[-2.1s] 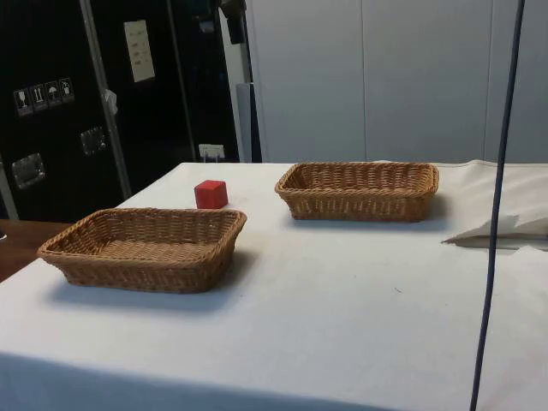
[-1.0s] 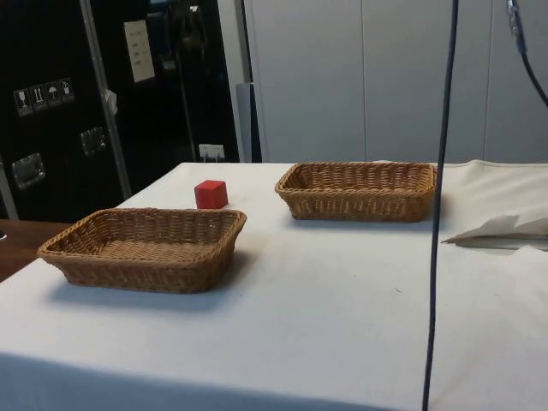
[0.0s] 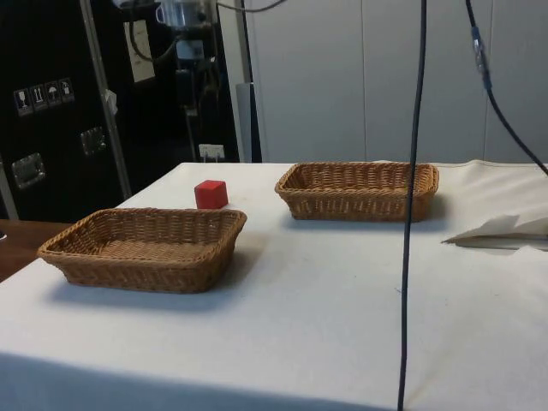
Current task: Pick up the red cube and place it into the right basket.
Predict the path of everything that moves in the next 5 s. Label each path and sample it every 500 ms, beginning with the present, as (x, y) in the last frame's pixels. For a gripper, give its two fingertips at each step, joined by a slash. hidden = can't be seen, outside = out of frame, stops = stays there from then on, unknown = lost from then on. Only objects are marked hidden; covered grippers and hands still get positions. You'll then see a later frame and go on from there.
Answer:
robot gripper: (191, 116)/(211, 100) (189, 141)/(209, 124) (187, 157)/(208, 140) (188, 168)/(208, 152) (180, 181)/(202, 164) (169, 190)/(192, 172) (175, 186)/(197, 168) (181, 182)/(202, 164) (187, 177)/(207, 160) (192, 179)/(212, 161) (197, 181)/(217, 164)

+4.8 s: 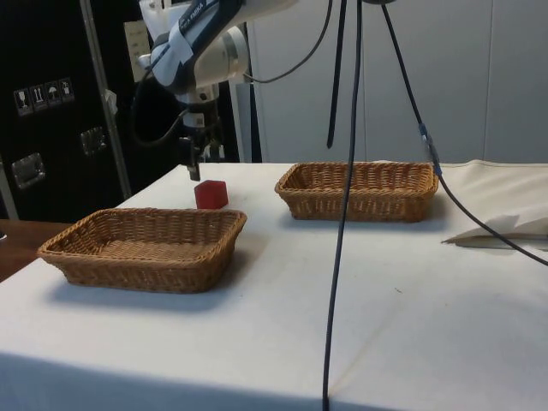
robot gripper: (195, 180)/(215, 162) (200, 183)/(220, 167) (203, 186)/(220, 179) (198, 177)/(219, 167) (196, 174)/(218, 162) (199, 180)/(216, 167) (202, 186)/(215, 173) (203, 191)/(213, 178) (203, 194)/(211, 182) (202, 197)/(209, 186) (200, 188)/(206, 178)

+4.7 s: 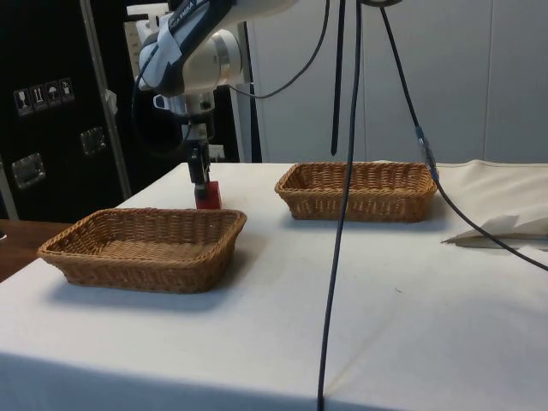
red cube: (208, 196) (205, 179) (202, 160) (203, 145) (209, 141) (216, 139) (224, 136) (241, 131) (261, 130) (282, 133) (302, 137)
robot gripper: (201, 199)/(208, 187) (199, 182)/(205, 171) (195, 162)/(202, 152) (194, 145)/(203, 137) (201, 141)/(209, 133) (208, 138)/(216, 131) (216, 135)/(224, 128) (235, 130)/(241, 124) (256, 130)/(261, 124) (277, 133)/(281, 127) (298, 139)/(301, 131)

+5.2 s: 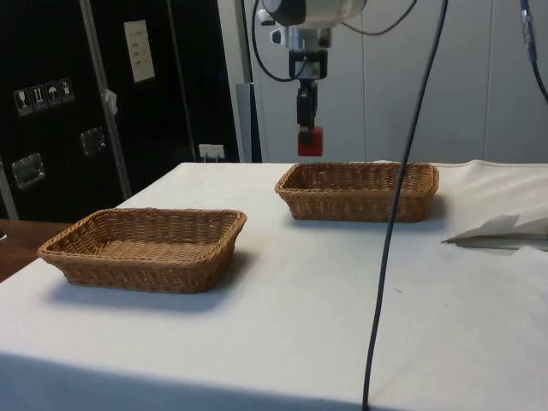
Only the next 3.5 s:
red cube: (310, 141) (335, 157) (343, 173) (346, 179) stops
robot gripper: (306, 144)/(309, 135) (330, 159)/(333, 150) (340, 167)/(342, 157) (343, 169)/(346, 158) (333, 161)/(338, 151) (314, 155)/(321, 145) (294, 151)/(302, 141) (273, 147)/(283, 137)

